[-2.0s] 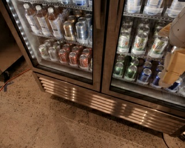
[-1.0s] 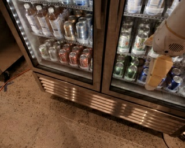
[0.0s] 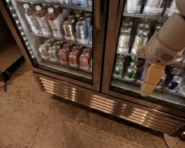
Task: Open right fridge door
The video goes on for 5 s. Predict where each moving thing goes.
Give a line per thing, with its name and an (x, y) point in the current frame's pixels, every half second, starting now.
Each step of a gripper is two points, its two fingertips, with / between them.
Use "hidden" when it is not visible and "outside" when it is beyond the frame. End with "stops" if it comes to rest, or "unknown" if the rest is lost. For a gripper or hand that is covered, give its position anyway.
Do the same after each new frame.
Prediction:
robot gripper: (138, 52)/(143, 95) (139, 55)/(148, 95) (139, 58)/(150, 97) (138, 61)/(150, 99) (136, 64)/(148, 101) (136, 65)/(148, 103) (137, 69)/(148, 110) (136, 69)/(145, 109) (137, 69)/(141, 110) stops

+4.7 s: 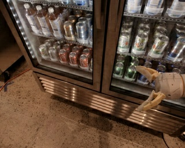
robot gripper: (137, 68)/(139, 110) (138, 69)/(141, 110) (139, 66)/(142, 109) (140, 61)/(144, 109) (146, 53)/(151, 109) (145, 53)/(153, 106) (143, 53)/(154, 103) (143, 53)/(156, 101) (146, 50)/(159, 102) (148, 48)/(162, 103) (139, 48)/(151, 105)

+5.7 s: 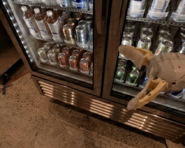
steel-framed glass fridge door: (147, 56) (147, 56) (147, 56) (147, 56) (147, 56) (148, 58) (149, 63) (143, 64) (141, 67) (145, 68) (154, 73)
robot gripper: (119, 48)/(129, 108) (125, 46)/(126, 107) (127, 45)/(125, 107) (125, 44)/(118, 105) (124, 44)/(116, 104) (122, 45)/(117, 104) (122, 45)/(116, 104) (123, 46)/(117, 104) (121, 46)/(116, 104) (123, 37)/(115, 100) (127, 37)/(115, 99)

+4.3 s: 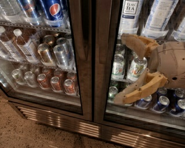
steel-framed glass fridge door: (141, 67) (151, 72) (154, 73) (154, 73) (153, 74) (151, 74) (149, 73) (146, 71) (140, 67) (135, 63) (129, 61)
robot gripper: (121, 37)/(115, 101) (125, 37)/(115, 100) (126, 37)/(111, 87) (123, 39)/(107, 73) (118, 45)/(108, 67) (112, 51)/(109, 61) (110, 54)/(109, 59) (109, 57)/(109, 61) (109, 59)/(108, 63) (108, 62)/(107, 65) (108, 63)/(107, 66)

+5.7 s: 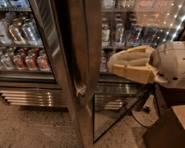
steel-framed glass fridge door: (119, 60) (114, 59) (112, 59) (112, 58) (112, 58) (116, 59) (122, 59) (136, 61) (162, 65) (167, 64) (168, 64)
robot gripper: (108, 62)/(108, 65) (106, 55)/(105, 58) (103, 63)/(102, 66) (100, 78)/(100, 81) (99, 82)/(99, 84) (99, 95)/(99, 98) (99, 111)/(98, 114) (99, 122)/(98, 125) (99, 121)/(99, 123) (99, 118)/(99, 121) (99, 118)/(99, 121)

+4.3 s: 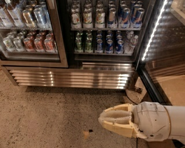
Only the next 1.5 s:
robot gripper: (99, 118)/(99, 121) (99, 118)/(99, 121) (99, 118)/(99, 121) (100, 109)/(98, 130)

